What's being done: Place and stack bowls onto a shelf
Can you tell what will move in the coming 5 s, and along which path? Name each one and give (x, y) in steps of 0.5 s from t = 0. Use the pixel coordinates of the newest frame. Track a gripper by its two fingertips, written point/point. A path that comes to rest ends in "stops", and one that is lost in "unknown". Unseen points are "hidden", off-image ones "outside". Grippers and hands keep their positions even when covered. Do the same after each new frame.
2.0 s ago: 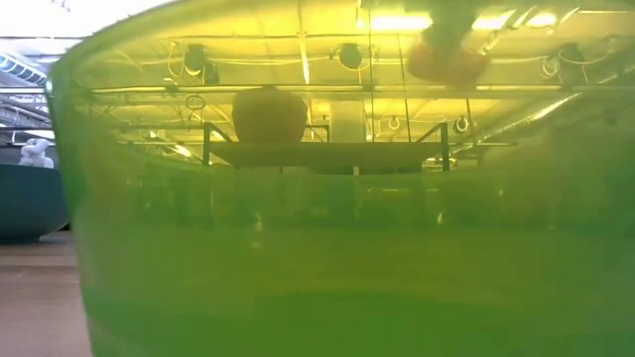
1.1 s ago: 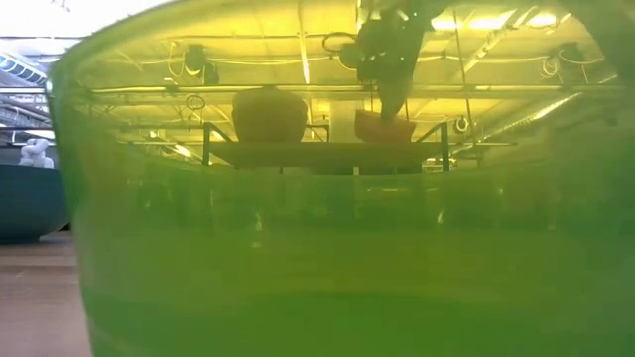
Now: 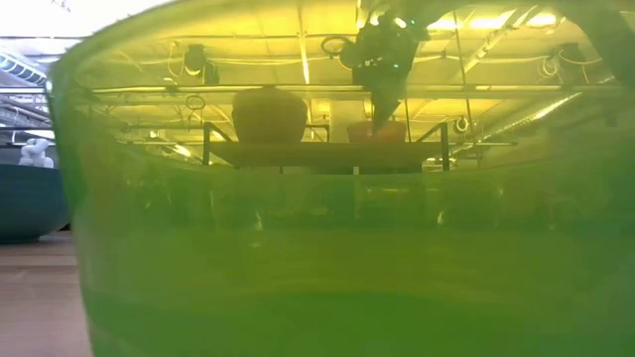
translucent lime green bowl: (365, 193) (365, 193) (365, 193) (365, 193) (365, 193) (365, 193) (365, 193) (372, 201) (417, 228) (425, 149) (400, 32)
robot's left gripper: outside outside outside outside (278, 92)/(293, 70) (296, 126)/(313, 106) (299, 163)/(314, 149) (299, 216)/(312, 214) (321, 214)/(323, 214) (361, 136)/(362, 136) (358, 50)/(358, 50)
robot's right gripper: (375, 141)/(375, 141) (382, 60)/(381, 61) outside outside outside outside outside outside outside outside outside

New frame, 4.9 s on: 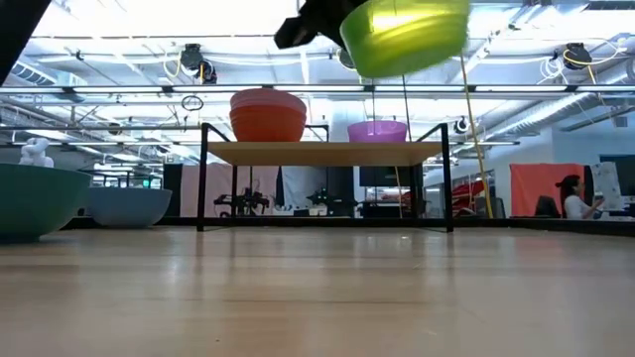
translucent lime green bowl: (406, 34) (377, 27) (348, 21) (362, 54) (364, 76) (361, 84) (364, 82) (375, 68) (381, 66) stops
robot's left gripper: (364, 62)/(364, 62) (333, 29)/(333, 29) (332, 38)/(332, 38) (347, 68)/(347, 68) (348, 87)/(348, 87) (345, 91)/(345, 91) (345, 83)/(346, 83) (355, 69)/(356, 69) (361, 62)/(362, 62) (362, 62)/(363, 61) (361, 50)/(365, 49)
robot's right gripper: outside outside outside outside outside (413, 28)/(415, 26) (385, 33)/(391, 34) (389, 53)/(395, 53) (393, 61)/(398, 60) (396, 61)/(396, 61) (391, 63)/(391, 63)

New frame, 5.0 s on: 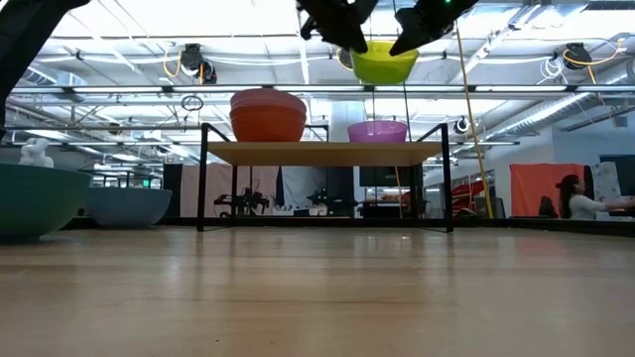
translucent lime green bowl: (384, 62) (386, 62) (383, 86) (381, 110) (382, 124) (384, 129) stops
robot's left gripper: (361, 50)/(365, 49) (341, 13)/(345, 12) (328, 10)/(332, 9) (324, 16)/(328, 15) (324, 16)/(328, 15) (321, 22)/(326, 20) (318, 27)/(322, 26) (292, 38)/(293, 35) (252, 8)/(254, 1) outside outside
robot's right gripper: (391, 63)/(391, 63) (388, 64)/(388, 64) (380, 96)/(380, 96) (380, 121)/(380, 121) (382, 135)/(382, 135) (381, 137)/(383, 137) (394, 73)/(397, 73) (442, 4)/(443, 6) outside stops

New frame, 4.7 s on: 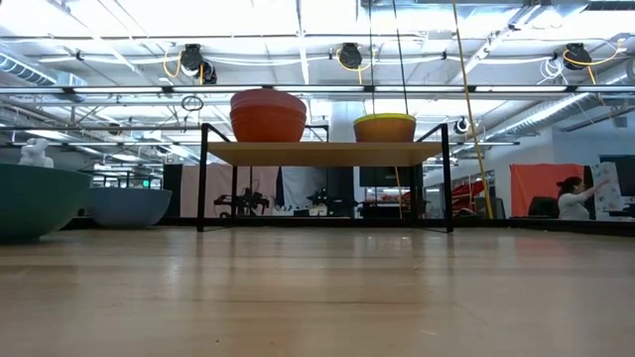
dark green bowl: (22, 201) (22, 201) (22, 201) (22, 201) (21, 201) (19, 201) (43, 177) (106, 117) (169, 58) (218, 33) (246, 58)
robot's left gripper: outside outside (166, 30)/(181, 18) (62, 101)/(74, 105) (28, 165)/(40, 174) (7, 196)/(12, 206) (10, 203)/(10, 204) (125, 82)/(126, 82) (222, 6)/(223, 6) (222, 32)/(222, 32) (249, 67)/(249, 67)

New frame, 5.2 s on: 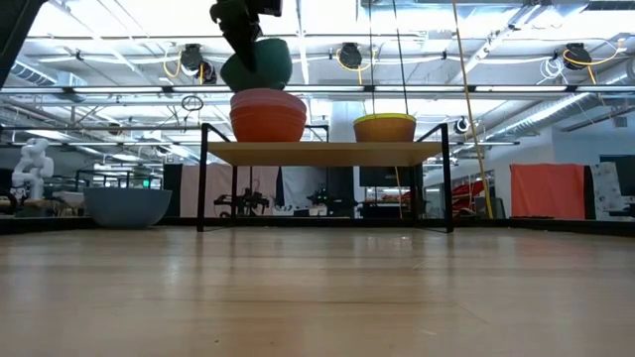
dark green bowl: (257, 67) (258, 74) (258, 81) (259, 88) (262, 76) (261, 75) (258, 82) (256, 89) (256, 89) (256, 83) (255, 84)
robot's left gripper: (254, 73)/(254, 73) (251, 84)/(251, 84) (252, 98)/(251, 97) (257, 88)/(256, 88) (264, 69)/(264, 69) (264, 69)/(264, 68) (264, 69)/(264, 68) (256, 89)/(256, 88) (257, 87)/(257, 86) (259, 82)/(259, 82) (259, 81)/(259, 81)

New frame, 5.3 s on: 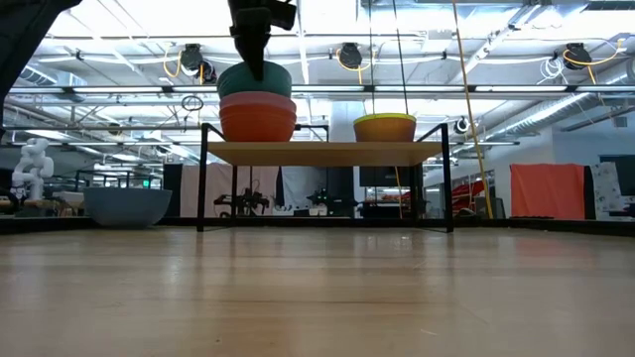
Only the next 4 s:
robot's left gripper: (259, 82)/(259, 81) (258, 86)/(259, 85) (261, 84)/(262, 83) (263, 83)/(263, 82) (262, 82)/(263, 81) (256, 52)/(257, 50) (246, 38)/(249, 35) (168, 60)/(173, 58) (127, 103)/(136, 104)

